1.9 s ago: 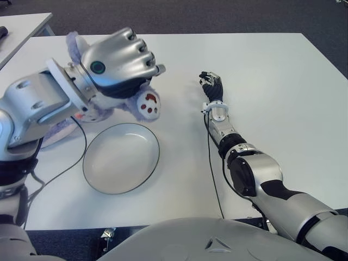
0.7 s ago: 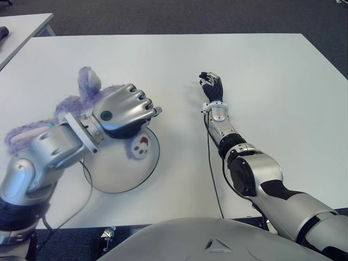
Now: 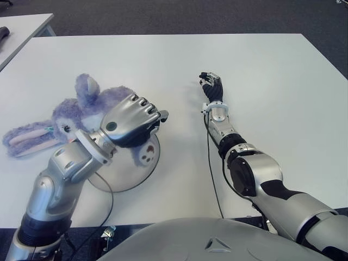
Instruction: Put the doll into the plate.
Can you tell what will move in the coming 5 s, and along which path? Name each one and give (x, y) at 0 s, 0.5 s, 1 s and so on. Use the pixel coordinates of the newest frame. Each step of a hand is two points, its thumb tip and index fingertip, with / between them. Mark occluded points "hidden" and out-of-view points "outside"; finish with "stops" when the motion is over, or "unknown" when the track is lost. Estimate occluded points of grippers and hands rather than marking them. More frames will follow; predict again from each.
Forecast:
purple plush rabbit doll: (89, 121) (89, 126) (90, 129) (92, 132) (94, 134) (95, 135) (94, 136) (94, 140) (95, 145) stops
white plate with dark rim: (122, 157) (122, 156) (124, 156) (126, 156) (129, 156) (131, 156) (131, 156) (129, 157) (129, 159) stops
left robot hand: (156, 130)/(165, 120) (163, 135)/(171, 128) (168, 138)/(176, 134) (173, 140)/(182, 137) (177, 141)/(187, 140) (178, 140)/(189, 139) (182, 141)/(188, 127) (192, 148)/(188, 114) (206, 168)/(200, 126) (209, 172)/(203, 130) (208, 172)/(203, 130)

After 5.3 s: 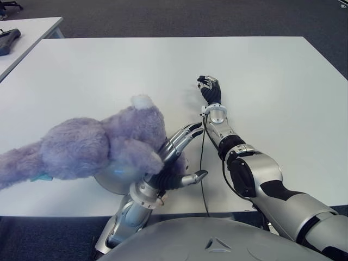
purple plush rabbit doll: (96, 147) (96, 147) (94, 145) (94, 140) (95, 138) (96, 135) stops
white plate with dark rim: (129, 160) (129, 160) (128, 158) (128, 155) (130, 153) stops
left robot hand: (208, 172)/(203, 130) (208, 175)/(204, 130) (204, 176)/(201, 128) (200, 173)/(196, 123) (195, 172)/(192, 122) (191, 170)/(189, 121) (191, 169)/(190, 118) (192, 167)/(190, 115) (192, 165)/(189, 111) (191, 162)/(188, 105) (191, 160)/(186, 99)

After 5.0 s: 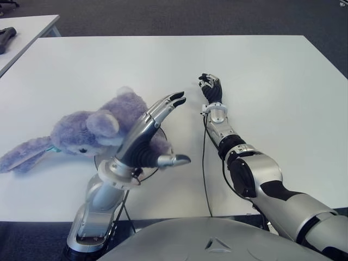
left robot hand: (191, 160)/(186, 99) (186, 140)/(176, 79) (181, 120)/(166, 60) (177, 99)/(157, 40) (177, 91)/(153, 31) stops

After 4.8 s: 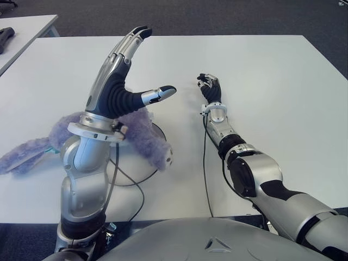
left robot hand: (176, 89)/(152, 30) (177, 89)/(152, 30) (178, 89)/(154, 30) (184, 88)/(160, 28) (129, 64)/(108, 5) outside outside outside outside outside (26, 53)/(15, 24)

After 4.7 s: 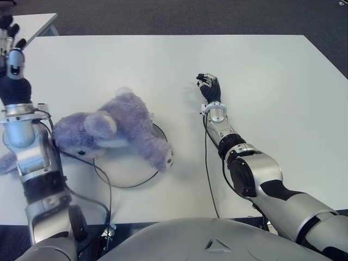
purple plush rabbit doll: (92, 135) (92, 135) (91, 134) (96, 131) (102, 127) (105, 124) (107, 123) (110, 123) (113, 122) (115, 122) (119, 121)
white plate with dark rim: (130, 154) (130, 154) (130, 154) (135, 154) (139, 154) (142, 154) (144, 153) (147, 154) (149, 154) (151, 154) (154, 154)
left robot hand: (17, 50)/(8, 16) (31, 55)/(20, 28) (49, 58)/(38, 36) (64, 64)/(54, 45) (79, 69)/(71, 54) (89, 74)/(84, 61) (93, 74)/(88, 62) (96, 74)/(91, 62) (99, 74)/(94, 61) (103, 73)/(98, 61) (107, 72)/(103, 60)

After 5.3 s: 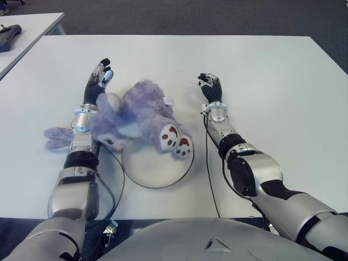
purple plush rabbit doll: (123, 121) (130, 121) (134, 120) (139, 118) stops
white plate with dark rim: (158, 154) (163, 155) (166, 156) (170, 156) stops
left robot hand: (111, 71)/(108, 59) (117, 69)/(114, 58) (121, 67)/(119, 57) (127, 66)/(123, 59) (128, 66)/(123, 60) (124, 66)/(119, 61) (114, 65)/(108, 57) (109, 66)/(101, 57) (108, 66)/(97, 57) stops

